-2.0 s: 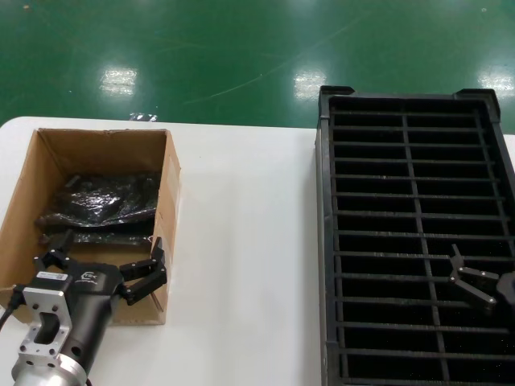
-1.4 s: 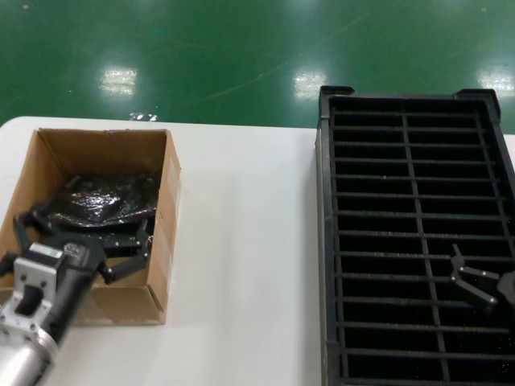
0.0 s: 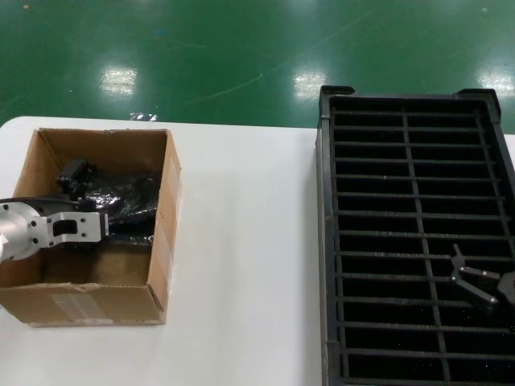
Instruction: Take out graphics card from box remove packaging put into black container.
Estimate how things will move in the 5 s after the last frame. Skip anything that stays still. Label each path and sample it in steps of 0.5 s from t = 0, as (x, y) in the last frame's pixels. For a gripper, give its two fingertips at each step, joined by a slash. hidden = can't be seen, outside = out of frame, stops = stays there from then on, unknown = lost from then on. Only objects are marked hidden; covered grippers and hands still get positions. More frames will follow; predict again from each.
translucent anti-static bag: (104, 199) (108, 197) (109, 192) (104, 173) (99, 154) (121, 160) (167, 188) (183, 202) stops
graphics card: (105, 202) (108, 200) (109, 194) (102, 175) (95, 157) (115, 161) (161, 188) (176, 202) stops
robot's left gripper: (99, 172)/(103, 233) (98, 177)/(101, 216) (99, 186)/(100, 204) (89, 176)/(90, 182) (72, 140)/(72, 145) (59, 107)/(60, 112) (147, 168)/(147, 173) (164, 177)/(164, 182) stops
robot's right gripper: (448, 250)/outside (448, 250)/outside (448, 250)/outside (448, 250)/outside (448, 250)/outside (448, 250)/outside (448, 250)/outside (448, 250)/outside (438, 244)/outside (354, 238)/(435, 212) (296, 256)/(366, 216)

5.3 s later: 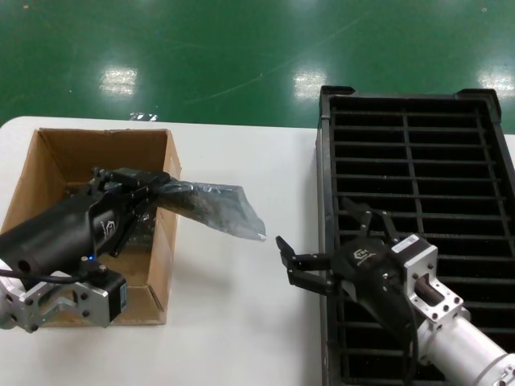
translucent anti-static bag: (183, 201) (183, 201) (183, 202) (179, 202) (173, 203) (173, 205) (175, 205) (177, 205) (181, 204) (181, 204) (177, 205)
robot's right gripper: (278, 247)/(341, 208) (271, 238)/(314, 207) (255, 239)/(276, 221) (241, 227)/(247, 222) (225, 238)/(228, 235) (232, 246)/(236, 242) (227, 247)/(231, 243) (229, 253)/(232, 249) (245, 236)/(249, 232) (247, 220)/(251, 217) (231, 227)/(235, 224)

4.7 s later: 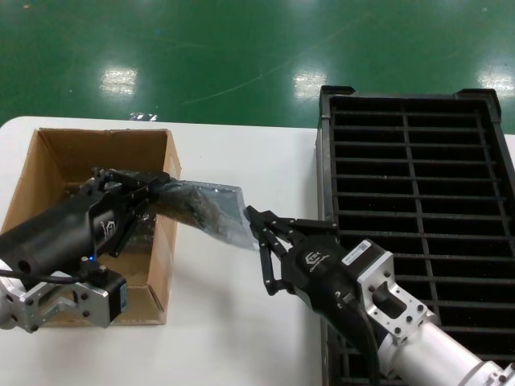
translucent anti-static bag: (181, 204) (174, 205) (169, 205) (166, 204) (165, 202) (169, 202) (174, 202) stops
robot's right gripper: (241, 221)/(245, 218) (226, 233)/(230, 230) (217, 246)/(221, 243) (211, 253)/(214, 250) (207, 256)/(211, 252) (205, 259)/(208, 255) (226, 238)/(229, 234) (226, 228)/(230, 225) (206, 239)/(209, 236) (210, 238)/(214, 235) (206, 237)/(209, 234)

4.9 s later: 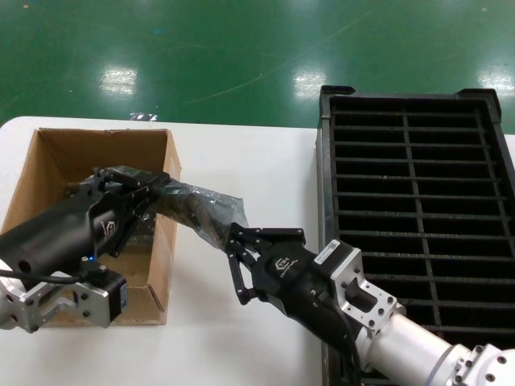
translucent anti-static bag: (174, 205) (175, 205) (173, 207) (173, 207) (170, 206) (167, 203) (174, 197) (185, 191) (197, 185) (201, 183) (201, 183)
graphics card: (172, 204) (172, 204) (172, 206) (172, 205) (171, 206) (173, 207) (222, 209) (299, 210) (377, 212) (411, 228) (417, 254)
robot's right gripper: (207, 236)/(210, 233) (206, 231)/(209, 229) (200, 240)/(204, 237) (196, 234)/(208, 223) (182, 229)/(193, 221) (184, 225)/(192, 218) (204, 231)/(212, 223) (273, 273)/(280, 264) (411, 249)/(419, 239) (431, 238)/(440, 229) (428, 266)/(433, 254)

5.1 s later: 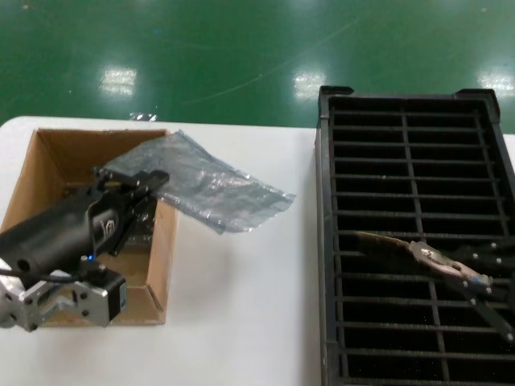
graphics card: (418, 259) (421, 291) (425, 311) (426, 309) (424, 306) (429, 312) (430, 327) (426, 325) (428, 328) (414, 318) (396, 304)
robot's right gripper: (435, 278)/(439, 266) (441, 332)/(442, 319) (444, 318)/(443, 305) (444, 321)/(443, 309) (446, 322)/(444, 309) (454, 325)/(452, 312) (451, 337)/(449, 324) (451, 337)/(448, 324) (456, 339)/(453, 326) (454, 342)/(450, 329) (429, 315)/(425, 303)

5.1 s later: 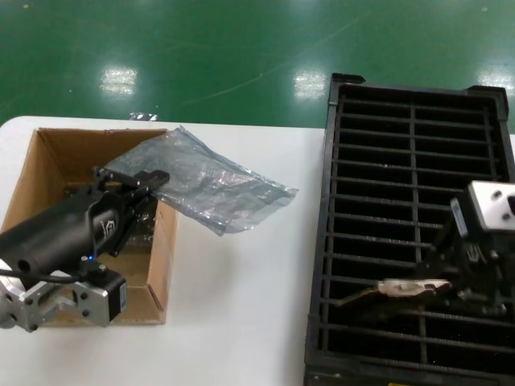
translucent anti-static bag: (202, 182) (202, 182) (202, 182) (202, 182) (202, 182) (202, 182) (202, 182) (203, 183) (222, 188) (274, 210) (263, 254)
graphics card: (392, 301) (394, 301) (397, 302) (405, 302) (406, 305) (397, 312) (387, 319) stops
robot's left gripper: (164, 177)/(164, 182) (164, 177)/(164, 182) (164, 177)/(164, 182) (164, 177)/(164, 182) (164, 177)/(164, 182) (164, 177)/(164, 182) (164, 177)/(164, 182) (164, 177)/(164, 182) (179, 185)/(180, 190) (236, 229)/(240, 233) (226, 271)/(229, 274)
robot's right gripper: (421, 306)/(418, 294) (405, 289)/(403, 277) (428, 304)/(425, 293) (433, 305)/(430, 294) (432, 304)/(430, 293) (425, 313)/(422, 299) (420, 311)/(414, 286) (407, 277)/(399, 215) (415, 288)/(403, 199) (418, 292)/(405, 194) (419, 292)/(405, 194)

